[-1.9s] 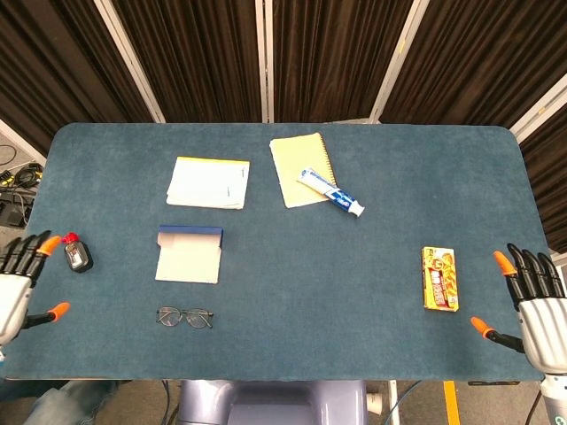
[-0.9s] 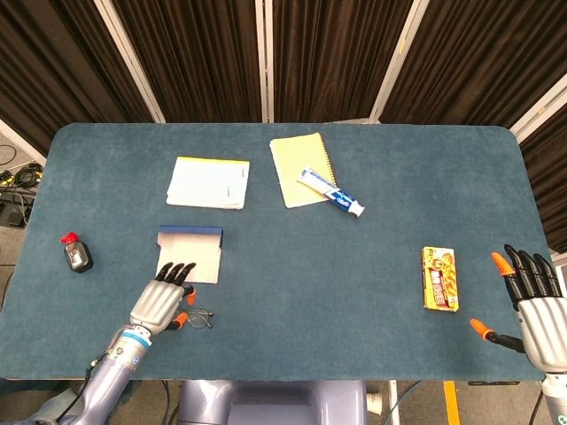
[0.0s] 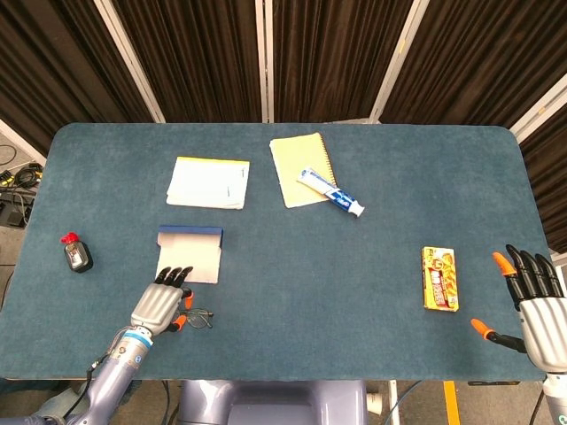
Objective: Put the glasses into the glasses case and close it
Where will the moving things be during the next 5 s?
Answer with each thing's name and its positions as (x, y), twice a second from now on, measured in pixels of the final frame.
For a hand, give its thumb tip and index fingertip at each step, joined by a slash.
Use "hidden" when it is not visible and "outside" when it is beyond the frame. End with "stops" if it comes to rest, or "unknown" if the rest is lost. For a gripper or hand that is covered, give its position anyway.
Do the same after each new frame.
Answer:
thin-framed glasses: (185, 318) (185, 318) (184, 315) (185, 289) (192, 256) (190, 246) (190, 245) (192, 245) (194, 241) stops
left robot hand: (185, 316)/(188, 307) (183, 314)/(186, 310) (183, 311)/(184, 309) (185, 287)/(186, 285) (193, 257)/(194, 255) (190, 245)/(191, 241) (188, 246)/(195, 218) (189, 247)/(198, 201) (191, 241)/(199, 197) (191, 238)/(200, 193) (187, 263)/(200, 217)
right robot hand: (471, 320)/(493, 253) (471, 320)/(494, 253) (470, 320)/(493, 254) (474, 316)/(497, 250) (481, 309)/(506, 244) (484, 307)/(511, 242) stops

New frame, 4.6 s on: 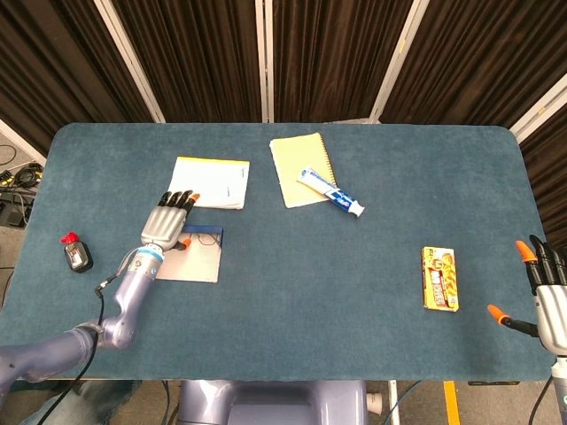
thin-framed glasses: (195, 237) (195, 237) (195, 237) (195, 237) (195, 237) (195, 236) (196, 230) (197, 228) (195, 244) (184, 265) hidden
blue glasses case: (190, 252) (190, 252) (190, 252) (190, 252) (190, 252) (190, 251) (191, 242) (191, 238) (192, 247) (182, 264) (187, 266)
left robot hand: (190, 239)/(198, 195) (186, 272)/(200, 225) (187, 282)/(202, 231) (187, 283)/(203, 231) (187, 282)/(203, 233) (187, 280)/(201, 235) (187, 268)/(199, 235) (188, 262)/(196, 246) (182, 262)/(185, 260) (168, 275)/(171, 272) (181, 267)/(186, 257)

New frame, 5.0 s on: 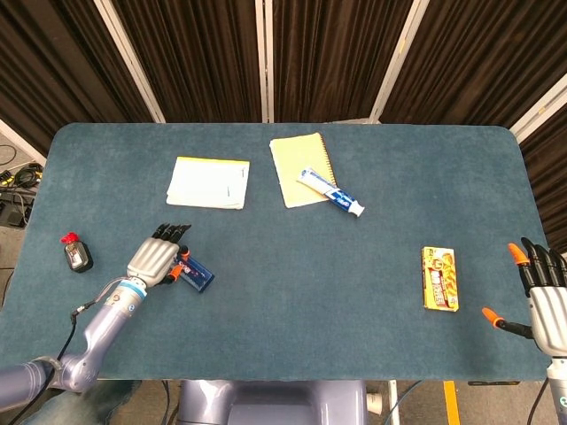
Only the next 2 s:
left robot hand: (181, 267)/(185, 259) (185, 274)/(201, 220) (184, 277)/(198, 239) (182, 280)/(195, 253) (182, 279)/(194, 253)

